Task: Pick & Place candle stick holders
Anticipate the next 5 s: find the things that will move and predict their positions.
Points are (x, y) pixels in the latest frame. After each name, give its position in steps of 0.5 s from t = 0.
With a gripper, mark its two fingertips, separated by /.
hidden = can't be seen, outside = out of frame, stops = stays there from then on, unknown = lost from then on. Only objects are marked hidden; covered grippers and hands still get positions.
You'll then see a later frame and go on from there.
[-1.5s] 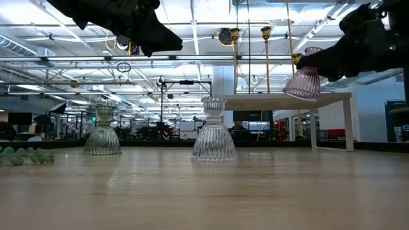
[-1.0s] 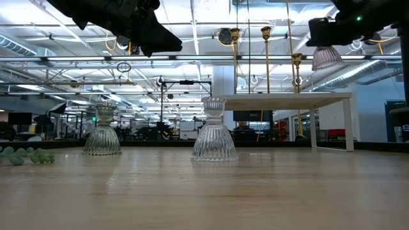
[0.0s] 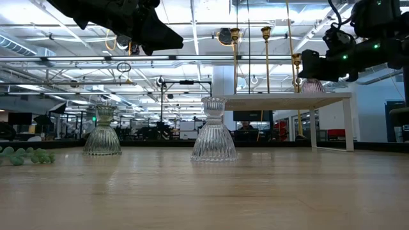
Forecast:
robot's left gripper: (184, 46)/(183, 42) (183, 47)/(183, 43) (183, 48)/(182, 44) (187, 55)/(186, 51) (200, 96)/(199, 93) (195, 115)/(191, 110) (216, 118)/(213, 111) (225, 115)/(220, 108) (224, 120)/(222, 117) (224, 122)/(221, 118) (230, 121)/(227, 120)
robot's right gripper: (299, 75)/(306, 76) (297, 75)/(309, 75) (294, 53)/(305, 55) (288, 24)/(290, 32) (299, 46)/(286, 57) (297, 54)/(283, 61) (292, 52)/(279, 55) (292, 56)/(278, 61) (291, 55)/(278, 63) stops

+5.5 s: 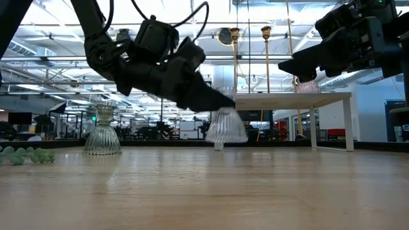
clear ribbed glass candlestick holder: (226, 117) (242, 77) (244, 49) (241, 62) (237, 75) (236, 80) stops
robot's left gripper: (236, 107)/(235, 104) (254, 65)/(255, 60) (248, 39)/(251, 36) (241, 71)/(245, 69) (238, 80)/(243, 79) (233, 78)/(241, 78) (195, 43)/(193, 42) (137, 53)/(129, 43) (116, 102)/(110, 98) (115, 117)/(110, 114) (106, 131)/(105, 123)
robot's right gripper: (291, 56)/(278, 65) (291, 56)/(278, 65) (292, 60)/(279, 69) (292, 60)/(279, 68) (292, 61)/(279, 69) (293, 63)/(280, 72) (294, 67)/(281, 75) stops

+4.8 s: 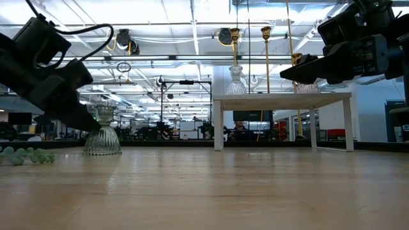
green ribbed glass candlestick holder: (103, 131) (104, 131) (104, 131) (105, 131) (107, 127) (117, 108) (143, 90) (176, 78) (186, 62) (205, 49) (255, 49)
robot's left gripper: (105, 133)/(101, 129) (108, 129)/(109, 122) (111, 125)/(112, 118) (114, 121)/(114, 115) (114, 119)/(114, 116) (125, 96)/(125, 92) (135, 80)/(136, 73) (182, 67)/(184, 60) (198, 53)/(200, 45) (208, 33)/(211, 23) (255, 31)/(261, 23)
robot's right gripper: (294, 69)/(280, 73) (294, 69)/(280, 73) (294, 69)/(280, 73) (294, 69)/(280, 73) (294, 69)/(280, 73) (286, 59)/(276, 64) (273, 55)/(266, 62) (271, 58)/(265, 66) (271, 59)/(265, 66) (288, 28)/(280, 39) (301, 16)/(293, 27)

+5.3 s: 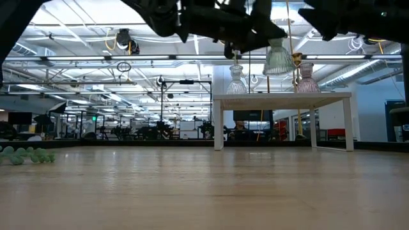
clear ribbed glass candlestick holder: (236, 80) (236, 80) (236, 80) (236, 80) (243, 81) (244, 81) (244, 81) (244, 81) hidden hidden (244, 81)
green ribbed glass candlestick holder: (278, 54) (268, 64) (268, 62) (268, 64) (269, 72) (279, 68) (278, 57) (274, 112) (308, 133) (335, 137) (349, 136)
robot's left gripper: (275, 40)/(283, 33) (269, 51)/(278, 46) (269, 47)/(278, 42) (268, 50)/(276, 45) (270, 60)/(278, 56) (279, 55)/(287, 51) (276, 42)/(284, 37) (282, 53)/(291, 47) (266, 95)/(272, 92) (274, 94)/(280, 90) (269, 99)/(271, 94)
robot's right gripper: outside/(299, 10) outside/(302, 6) outside/(302, 6) outside/(302, 6) outside/(302, 6) (300, 26)/(295, 36) (297, 58)/(296, 69) (302, 58)/(297, 68) (320, 98)/(310, 106) (360, 81)/(331, 94) (367, 76)/(329, 90)

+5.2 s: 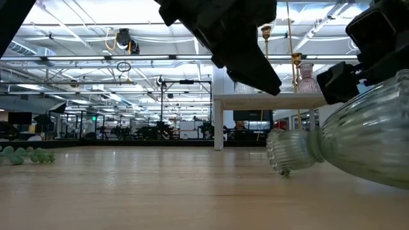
green ribbed glass candlestick holder: (355, 136) (332, 141) (324, 140) (308, 137) (294, 138) (285, 138) (289, 137) (286, 137) (293, 137) (306, 137) (304, 123)
robot's left gripper: (275, 93)/(274, 87) (261, 90)/(248, 77) (255, 127)/(229, 125) (265, 139)/(257, 146) (263, 138)/(264, 142) (247, 132)/(250, 137) (215, 67)/(218, 65) outside outside stops
robot's right gripper: (368, 70)/(328, 87) (377, 41)/(327, 66) (357, 3)/(307, 39) outside/(297, 22) (280, 66)/(265, 83) (277, 131)/(270, 135) (283, 119)/(276, 124) (270, 109)/(264, 116) (288, 153)/(278, 153) (288, 157)/(282, 156) (281, 113)/(276, 117)

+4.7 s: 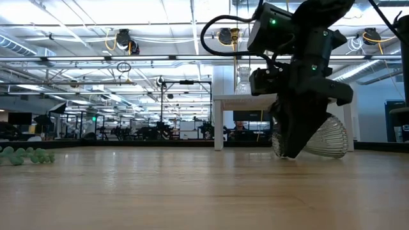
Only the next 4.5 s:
green ribbed glass candlestick holder: (311, 137) (300, 114) (289, 92) (279, 70) (277, 73) (275, 76) (273, 79) (279, 80) stops
robot's right gripper: (289, 155)/(284, 154) (276, 60)/(271, 67) (262, 38)/(269, 39) (262, 60)/(269, 61) (260, 74)/(267, 73) (260, 76)/(268, 76) (262, 73)/(272, 72) (268, 58)/(280, 57) (278, 17)/(288, 20) outside

